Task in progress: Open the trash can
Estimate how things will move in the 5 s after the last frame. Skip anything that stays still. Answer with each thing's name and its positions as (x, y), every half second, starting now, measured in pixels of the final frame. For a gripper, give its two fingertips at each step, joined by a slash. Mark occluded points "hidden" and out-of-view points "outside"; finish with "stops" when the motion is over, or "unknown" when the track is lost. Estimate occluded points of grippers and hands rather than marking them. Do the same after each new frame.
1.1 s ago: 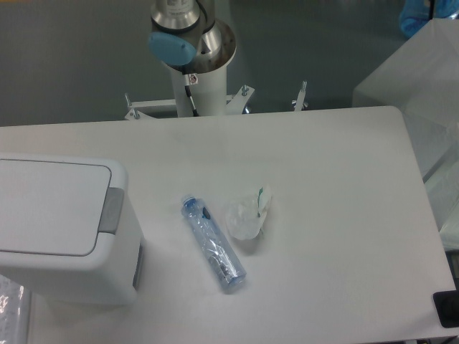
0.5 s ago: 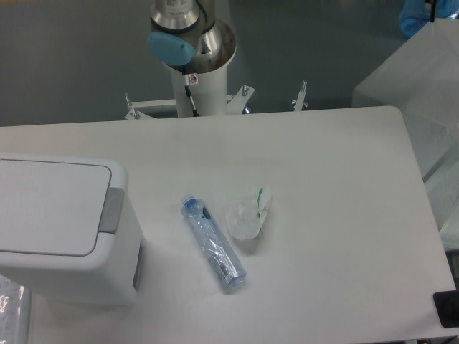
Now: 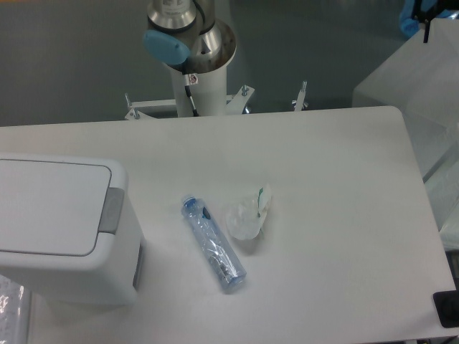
gripper: outside/(418, 56) (456, 80)/(403, 77) (428, 86)/(376, 81) (400, 111)/(348, 102) (394, 109)/(336, 100) (373, 117)/(313, 108) (326, 158)/(268, 149) (283, 188)/(227, 181) (243, 202)/(188, 195) (200, 222)/(144, 215) (177, 231)/(121, 223)

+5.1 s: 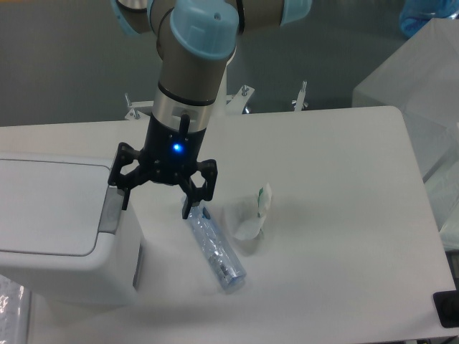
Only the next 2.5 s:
white trash can lid: (47, 206) (47, 206) (47, 206) (47, 206) (47, 206) (10, 152)
gripper: (176, 232)/(120, 224) (173, 236)/(117, 228) (173, 239)/(117, 233) (169, 241)/(114, 235) stops

